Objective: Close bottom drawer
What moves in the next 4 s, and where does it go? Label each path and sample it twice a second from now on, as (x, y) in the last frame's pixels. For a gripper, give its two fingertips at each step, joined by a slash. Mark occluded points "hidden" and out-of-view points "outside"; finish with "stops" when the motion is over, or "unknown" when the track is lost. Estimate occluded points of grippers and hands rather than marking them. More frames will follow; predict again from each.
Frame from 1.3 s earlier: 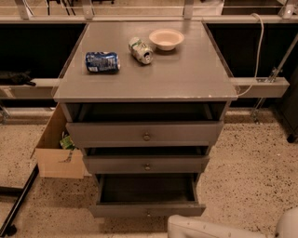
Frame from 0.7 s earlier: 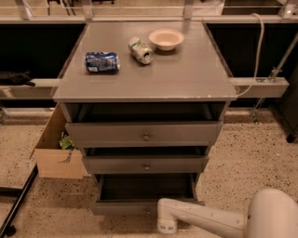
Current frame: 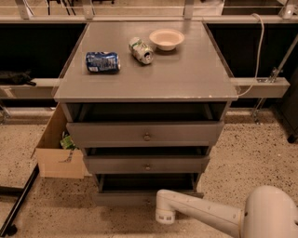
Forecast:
gray drawer with round knob: (148, 185) (148, 182) (148, 182) (148, 182) (148, 182) (147, 179) stops
robot gripper: (162, 204)/(168, 204) (163, 198)/(169, 198) (168, 202)/(174, 203) (170, 205)/(177, 206) (164, 200)/(170, 201) (153, 193)/(160, 194) (153, 191)/(160, 192) (158, 193)/(164, 194) (162, 194)/(169, 195)

